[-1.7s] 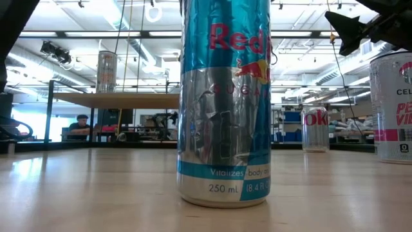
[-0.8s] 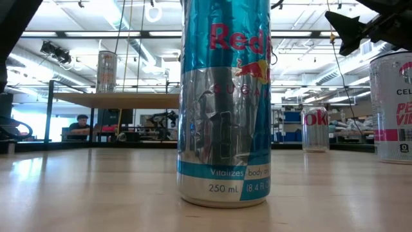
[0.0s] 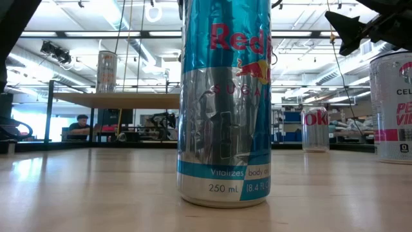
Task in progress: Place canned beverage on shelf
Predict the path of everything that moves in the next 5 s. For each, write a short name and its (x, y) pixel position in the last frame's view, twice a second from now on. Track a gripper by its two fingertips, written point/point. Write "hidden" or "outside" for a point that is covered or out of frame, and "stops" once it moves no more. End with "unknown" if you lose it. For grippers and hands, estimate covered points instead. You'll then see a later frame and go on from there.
white and pink Celsius can: hidden hidden (175, 55) (175, 36) (159, 38) (153, 48) (146, 57) (137, 61) (137, 63) (135, 67) (133, 69)
robot's left gripper: (209, 83)/(212, 67) (189, 65)/(188, 50) (190, 33)/(188, 17) (176, 22)/(176, 7) (158, 26)/(161, 16) (149, 34)/(155, 26) (145, 45)/(149, 36) (139, 50)/(144, 42) (141, 52)/(144, 44) (137, 54)/(142, 47) (134, 63)/(137, 56)

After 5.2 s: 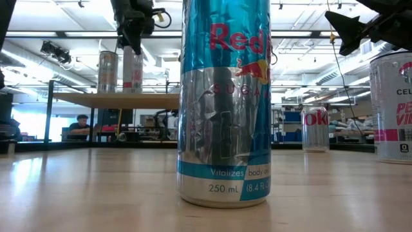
robot's left gripper: (133, 62)/(136, 56) (130, 62)/(134, 56) (129, 63)/(134, 56) (132, 59)/(137, 52) (132, 45)/(141, 38) (135, 43)/(147, 37) (130, 44)/(145, 39) (121, 44)/(134, 40) (117, 45)/(131, 41) (120, 52)/(135, 48) (121, 54)/(136, 50)

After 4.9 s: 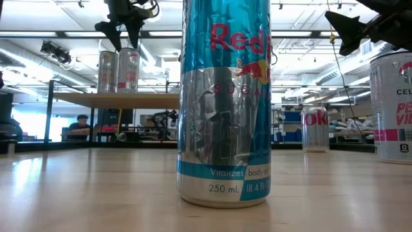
robot's left gripper: (121, 52)/(135, 48) (123, 57)/(136, 53) (124, 57)/(133, 54) (126, 57)/(131, 53) (129, 57)/(131, 52) (128, 58)/(130, 53) (130, 57)/(132, 52) (131, 57)/(133, 52) (131, 57)/(135, 51) (132, 48)/(137, 42) (138, 37)/(145, 28)

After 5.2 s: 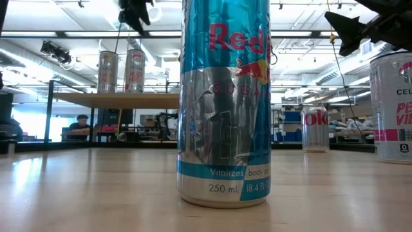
robot's left gripper: (144, 34)/(149, 24) (157, 23)/(160, 10) (168, 19)/(168, 3) (178, 36)/(179, 22) (165, 34)/(165, 18) (143, 19)/(143, 0) (143, 27)/(140, 10) (144, 41)/(142, 25) (152, 48)/(150, 34) (156, 46)/(154, 33) (149, 54)/(143, 39)
robot's right gripper: outside/(325, 16) outside/(325, 15) outside/(324, 19) outside/(325, 18) outside outside outside (262, 5)/(268, 17) (239, 44)/(246, 54) (226, 65)/(234, 74) (226, 72)/(234, 80)

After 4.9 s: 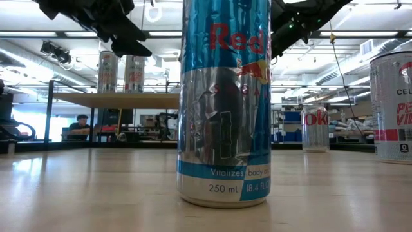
robot's left gripper: (150, 53)/(145, 39) (146, 64)/(139, 49) (158, 66)/(152, 55) (155, 72)/(149, 63) (144, 56)/(138, 44) (136, 45)/(130, 31) stops
robot's right gripper: (226, 72)/(234, 80) (226, 71)/(234, 80) (224, 69)/(234, 78) (224, 69)/(233, 78) (226, 73)/(235, 82) (226, 98)/(236, 104) (222, 97)/(233, 104) (221, 97)/(231, 104) (223, 100)/(233, 106) stops

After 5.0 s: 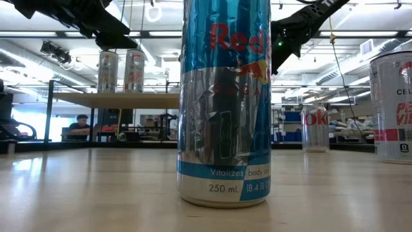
robot's right gripper: (224, 102)/(234, 107) (225, 102)/(233, 106) (225, 102)/(232, 106) (229, 103)/(238, 108) (223, 92)/(230, 101) (220, 86)/(226, 98) (217, 72)/(220, 89) (213, 66)/(217, 76) (225, 66)/(229, 75) (221, 72)/(226, 78) (217, 80)/(221, 87)

